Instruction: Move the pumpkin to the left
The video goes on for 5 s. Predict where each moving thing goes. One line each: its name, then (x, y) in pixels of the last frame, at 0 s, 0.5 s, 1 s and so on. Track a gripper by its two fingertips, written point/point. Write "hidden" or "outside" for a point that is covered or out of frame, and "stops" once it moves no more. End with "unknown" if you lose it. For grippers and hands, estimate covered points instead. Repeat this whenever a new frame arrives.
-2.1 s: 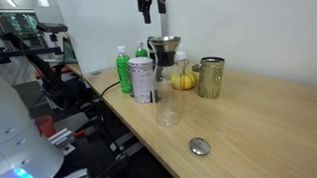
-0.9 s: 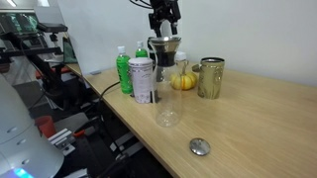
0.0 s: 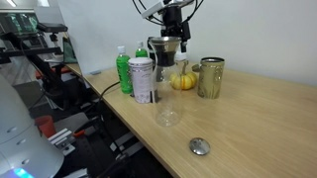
small yellow pumpkin: (183, 80) (183, 80) (183, 80) (183, 80) (183, 80) (183, 80) (183, 80) (183, 80) (183, 79) (181, 69) (181, 49)
gripper: (184, 52)/(170, 54) (184, 54)/(170, 55) (183, 62)/(170, 61) (189, 69)/(177, 66) (192, 69)/(180, 67) (190, 72)/(178, 68) (188, 73)/(181, 71) (187, 73)/(185, 73) (186, 73)/(184, 72) (185, 62)/(182, 62) (181, 44)/(179, 44)

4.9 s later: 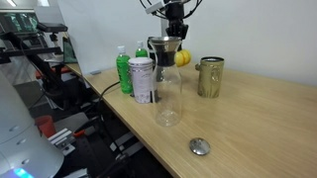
small yellow pumpkin: (178, 57) (189, 29) (180, 19) (166, 25) (162, 33) (160, 37) (148, 44) (145, 53) (144, 57) hidden hidden
gripper: (179, 50)/(177, 50) (190, 19)/(188, 21) (181, 10)/(179, 11) (165, 18)/(163, 19) (162, 29)/(160, 29) (162, 30)/(160, 30) (149, 38)/(147, 38) (146, 46)/(144, 46) (145, 51)/(143, 51) (148, 49)/(142, 50) (151, 41)/(140, 43)

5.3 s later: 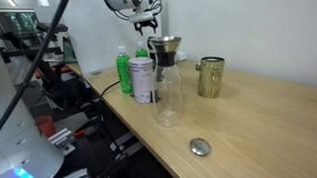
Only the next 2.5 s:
gripper: (154, 33)/(142, 35) (163, 19)/(151, 24) (171, 0)/(157, 6) outside/(153, 5) stops

